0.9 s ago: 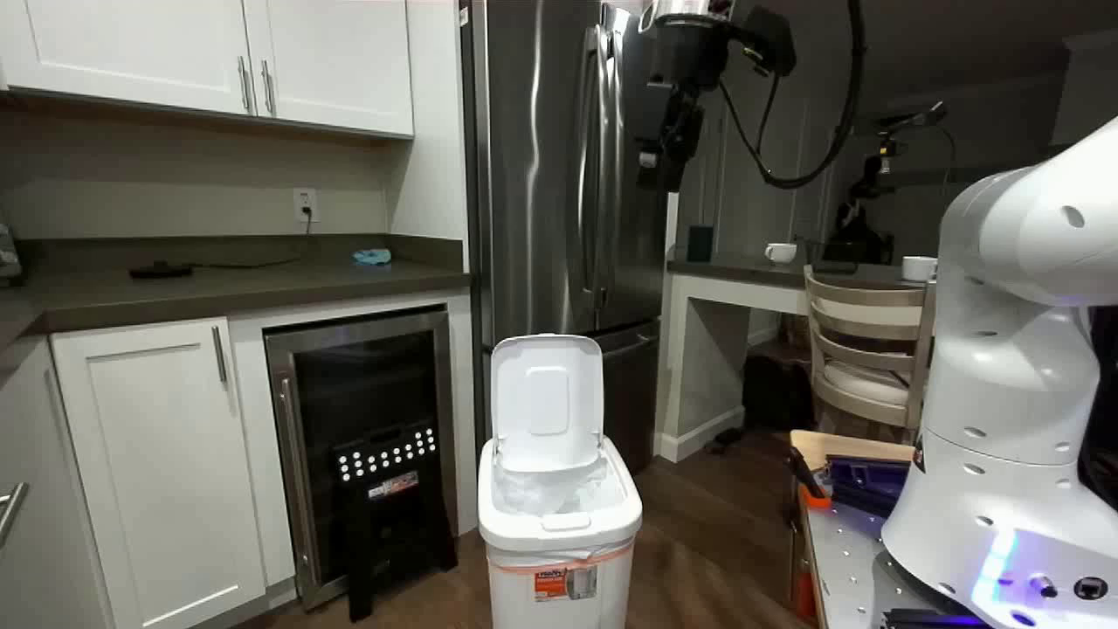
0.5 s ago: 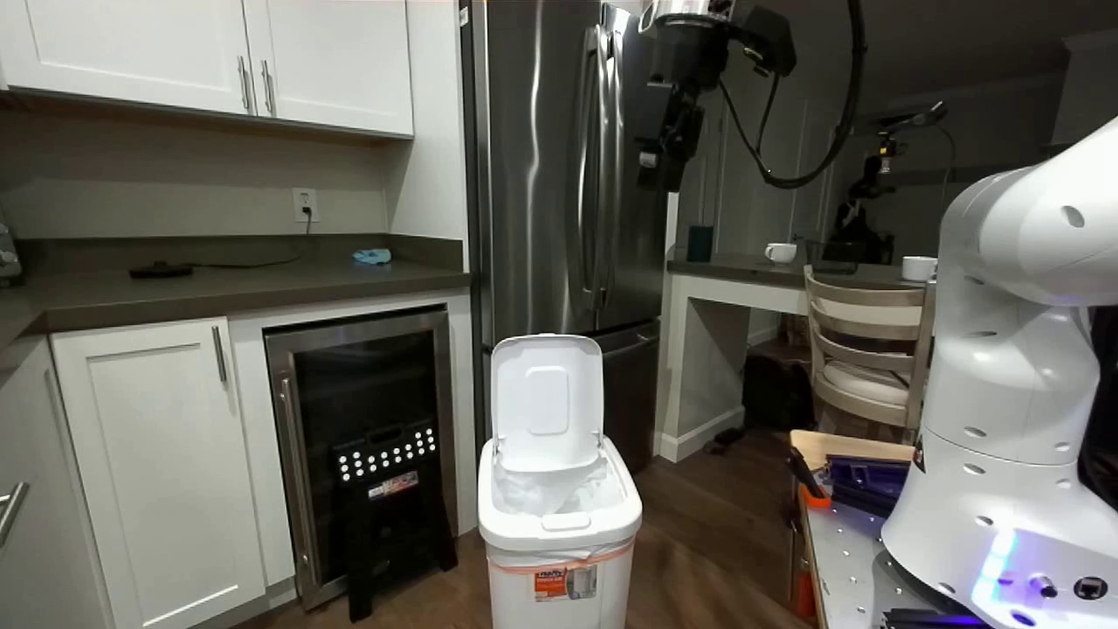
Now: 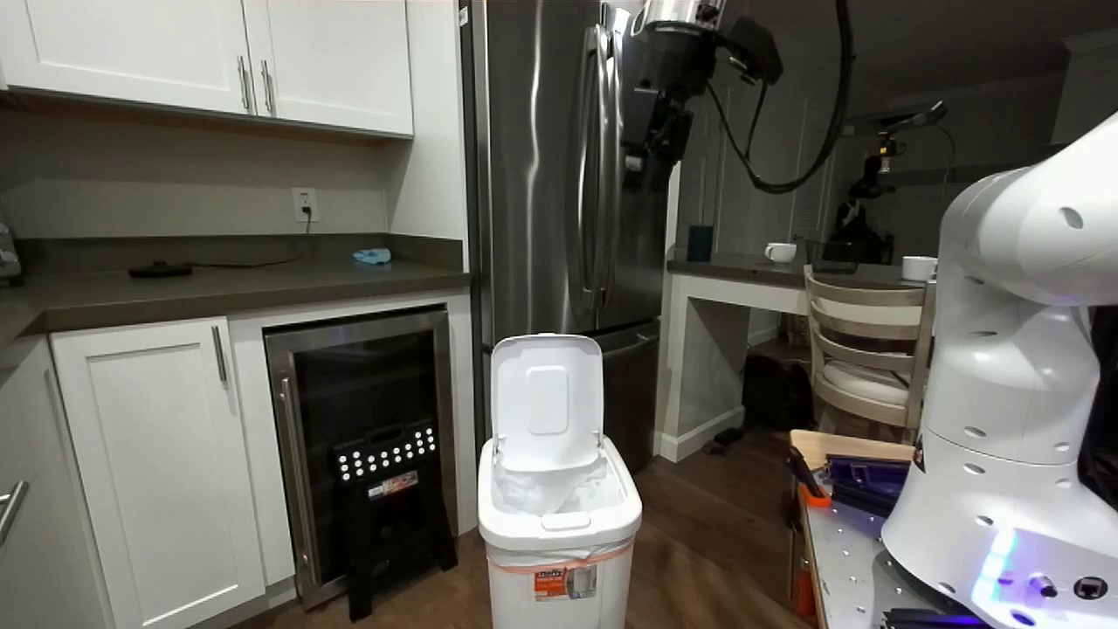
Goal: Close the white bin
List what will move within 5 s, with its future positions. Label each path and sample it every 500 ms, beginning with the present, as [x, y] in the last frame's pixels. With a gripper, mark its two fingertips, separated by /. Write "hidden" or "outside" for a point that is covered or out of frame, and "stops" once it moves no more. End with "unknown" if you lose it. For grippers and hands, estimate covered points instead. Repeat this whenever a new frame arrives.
gripper: [657, 194]/[632, 194] [594, 236]/[561, 243] [557, 256]/[519, 266] [537, 262]/[498, 272] [550, 262]/[514, 271] [575, 279]/[540, 286] [576, 312]/[541, 316] [562, 333]/[538, 336] [562, 335]/[555, 336] [569, 360]/[569, 360] [585, 380]/[585, 380]

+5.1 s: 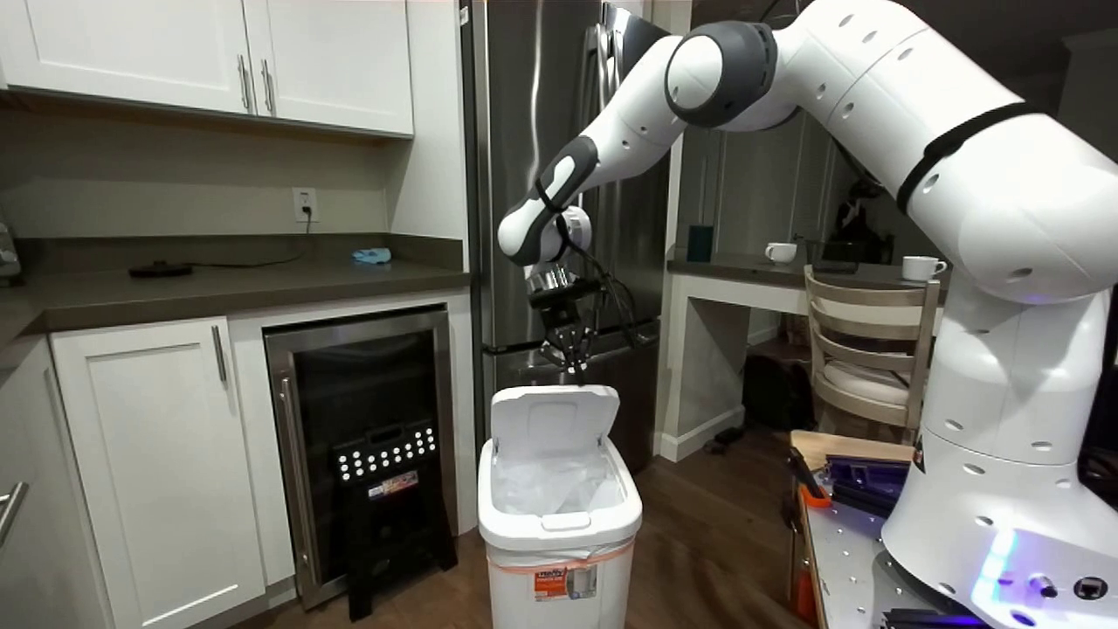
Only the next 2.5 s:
white bin lid: [552, 421] [555, 439] [557, 456] [557, 461] [557, 466] [557, 471]
gripper: [584, 383]/[584, 383] [594, 427]/[594, 427] [602, 462]/[602, 462] [564, 471]/[564, 471] [567, 492]/[567, 492] [556, 472]/[556, 472]

